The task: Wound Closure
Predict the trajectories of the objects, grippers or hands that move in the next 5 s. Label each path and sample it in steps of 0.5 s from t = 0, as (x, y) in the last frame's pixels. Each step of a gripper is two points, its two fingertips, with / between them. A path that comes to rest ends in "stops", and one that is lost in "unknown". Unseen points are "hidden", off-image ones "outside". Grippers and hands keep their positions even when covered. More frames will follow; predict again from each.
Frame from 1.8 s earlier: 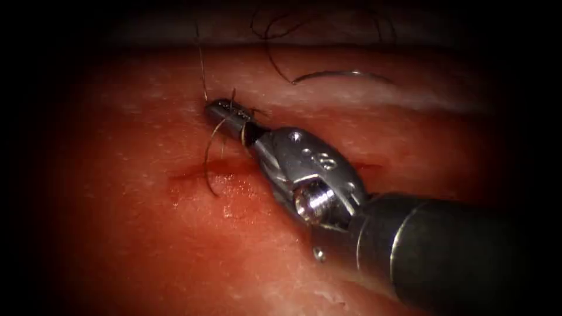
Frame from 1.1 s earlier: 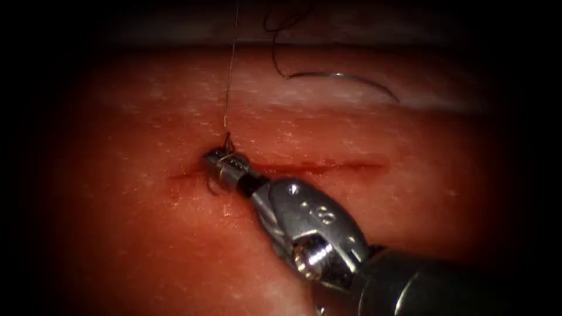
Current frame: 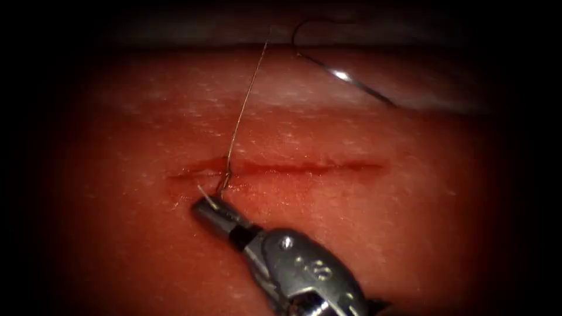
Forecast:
curved suture needle: (348, 79) (349, 79) (350, 79) (351, 76) (347, 72) (358, 83) (361, 83) (360, 84) (358, 85) (357, 80) (354, 81)
thin suture thread: (253, 95) (255, 100) (258, 114) (258, 118) (244, 118) (228, 110) (237, 110) (248, 111) (270, 120) (263, 128) (268, 129)
left gripper: outside outside outside outside outside outside outside outside (236, 50)/(236, 58) (211, 81)/(211, 88) (245, 71)/(245, 78)
right gripper: (199, 200)/(193, 209) (197, 213)/(191, 222) (190, 246)/(183, 255) (184, 251)/(177, 261) (187, 242)/(146, 295) (202, 210)/(155, 274) (132, 161)/(94, 215) (157, 99)/(120, 152) (190, 101)/(172, 142) (210, 97)/(199, 135) (195, 109)/(188, 145)

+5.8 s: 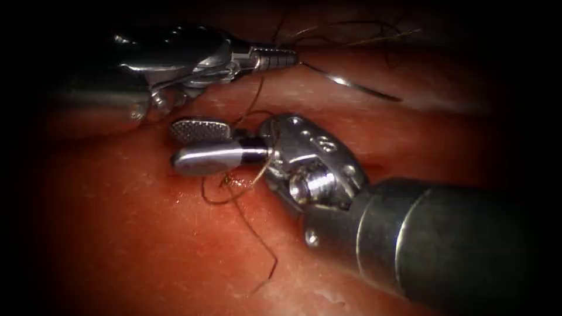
curved suture needle: (350, 83) (355, 86) (355, 85) (355, 83) (355, 83) (355, 83) (348, 75) (327, 59) (315, 48) (303, 37) (333, 51)
thin suture thread: (277, 132) (281, 129) (281, 132) (277, 136) (277, 136) (268, 123) (250, 122) (225, 146) (200, 161) (176, 176) (181, 178)
left gripper: (299, 55)/(299, 61) (312, 54)/(312, 60) (310, 47)/(310, 54) (303, 58)/(303, 64) (292, 59)/(292, 65) (238, 83)/(238, 90) (151, 149)/(152, 158) (112, 207)/(112, 217) outside outside outside
right gripper: (171, 128)/(171, 162) (192, 164)/(201, 198) (212, 212)/(234, 245) (230, 246)/(263, 276) (240, 283)/(272, 310) (237, 251)/(245, 260) (225, 188)/(231, 198) (220, 151)/(225, 159) (209, 130)/(213, 138) (198, 110)/(201, 117) (204, 108)/(206, 115)

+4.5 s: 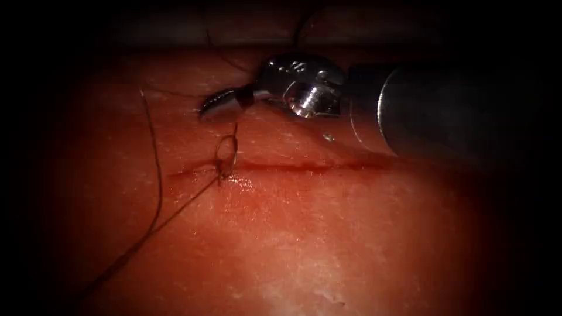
curved suture needle: (303, 37) (333, 51) (354, 59) (357, 62) (361, 63) (363, 65) (365, 65) (363, 72) (361, 77) (357, 79) (340, 81)
thin suture thread: (176, 176) (181, 178) (184, 180) (194, 180) (201, 179) (207, 176) (227, 161) (256, 151) (269, 147) (272, 132) (293, 116)
left gripper: outside outside outside outside outside outside (288, 2)/(288, 10) (275, 14)/(275, 22) (274, 31)/(273, 38) (268, 45)/(268, 52) (245, 62)/(245, 69)
right gripper: (198, 110)/(201, 117) (204, 108)/(206, 115) (208, 105)/(211, 113) (216, 98)/(217, 106) (222, 99)/(223, 114) (244, 87)/(240, 138) (192, 100)/(185, 160) (154, 124)/(147, 188) (139, 154)/(129, 214) (159, 156)/(147, 207) (180, 115)/(171, 162)

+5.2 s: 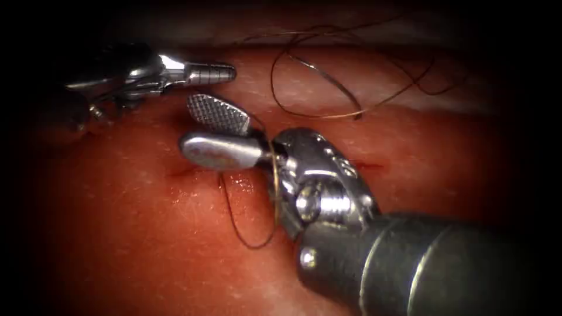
curved suture needle: (333, 82) (308, 67) (304, 66) (304, 67) (304, 67) (304, 67) (304, 67) (304, 67) (305, 64) (308, 53) (312, 44)
thin suture thread: (301, 110) (292, 105) (273, 105) (252, 100) (240, 95) (241, 94) (242, 94) (242, 92) (238, 93) (223, 104) (214, 108)
left gripper: (235, 69)/(235, 76) (201, 96)/(201, 103) (188, 112)/(188, 119) (185, 118)/(185, 125) (180, 107)/(180, 114) (177, 107)/(177, 114) (177, 107)/(177, 114) (173, 99)/(173, 106) (166, 78)/(166, 85) (148, 26)/(148, 33) outside
right gripper: (189, 99)/(180, 144) (223, 73)/(210, 106) (236, 80)/(213, 103) (222, 77)/(194, 96) (204, 83)/(179, 101) (205, 81)/(181, 100) (214, 81)/(189, 100) (209, 89)/(194, 103) (207, 103)/(203, 111) (225, 141)/(221, 150) (209, 177)/(206, 186)

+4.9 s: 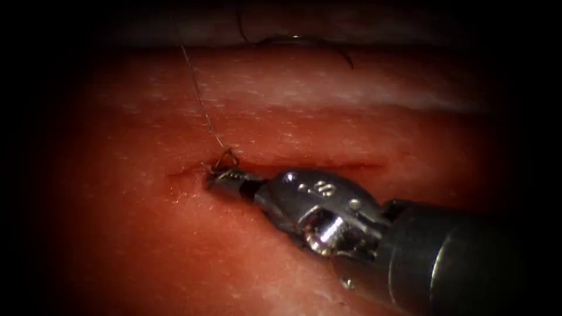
curved suture needle: (312, 45) (313, 40) (314, 35) (316, 26) (318, 14) (311, 16) (303, 18) (298, 21) stops
thin suture thread: (214, 107) (212, 113) (209, 119) (212, 121) (220, 121) (218, 125) (217, 128) (215, 127) (214, 123) (223, 92) (239, 56)
right gripper: (211, 173)/(207, 182) (203, 193)/(199, 202) (195, 212)/(191, 222) (195, 222)/(191, 232) (201, 226)/(197, 235) (202, 177)/(186, 202) (203, 129)/(176, 169) (201, 106)/(170, 149) (182, 97)/(151, 142) (166, 104)/(146, 133) (176, 117)/(170, 130)

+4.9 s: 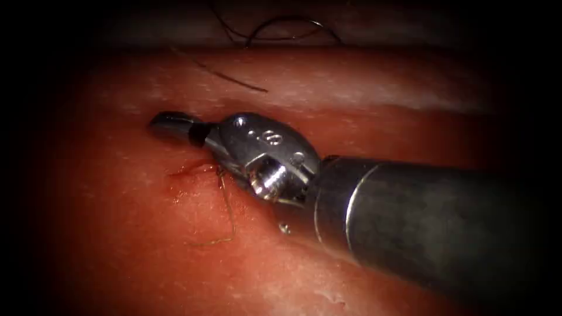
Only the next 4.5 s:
curved suture needle: (296, 23) (305, 18) (314, 14) (323, 16) (329, 22) stops
thin suture thread: (234, 53) (261, 70) (288, 87) (306, 112) (302, 44) (301, 30) stops
left gripper: outside outside outside outside outside outside outside (184, 238)/(185, 292) (189, 235)/(191, 274) (196, 248)/(196, 262)
right gripper: (154, 117)/(149, 126) (263, 117)/(252, 145) (373, 117)/(354, 163) (437, 119)/(418, 164) (439, 119)/(420, 165) (428, 118)/(408, 167) (412, 118)/(393, 170) (397, 118)/(377, 172) (378, 118)/(358, 175) (361, 120)/(340, 178)

